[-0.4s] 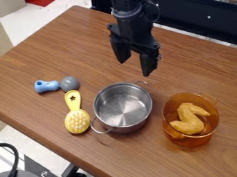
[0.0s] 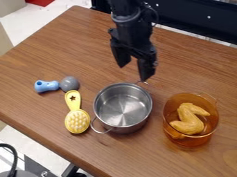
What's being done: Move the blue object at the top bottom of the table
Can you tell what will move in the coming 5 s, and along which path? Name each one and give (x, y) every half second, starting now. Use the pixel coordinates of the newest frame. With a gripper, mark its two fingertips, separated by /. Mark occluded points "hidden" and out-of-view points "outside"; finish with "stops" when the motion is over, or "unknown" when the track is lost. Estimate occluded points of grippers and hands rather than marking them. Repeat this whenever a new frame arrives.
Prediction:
grey scoop with blue handle: (58, 85) (58, 85) (58, 85) (58, 85) (58, 85) (58, 85) (61, 79) (65, 71) (68, 63) (88, 52) (119, 39)
black robot gripper: (121, 67)/(144, 81) (105, 67)/(120, 80) (88, 67)/(97, 79) (72, 68)/(75, 80) (61, 73)/(60, 89) (50, 78)/(45, 98) (50, 75)/(46, 93) (52, 71)/(53, 85) (55, 66)/(59, 76) (78, 59)/(86, 65) (113, 52)/(127, 52)

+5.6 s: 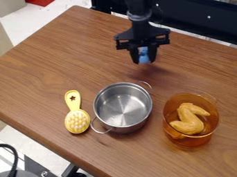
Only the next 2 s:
grey scoop with blue handle: (143, 51) (154, 58) (157, 58) stops
black robot gripper: (136, 63)/(152, 62) (146, 72)/(163, 70) (143, 72)/(170, 68) (137, 63)/(167, 63) (124, 48)/(153, 50)

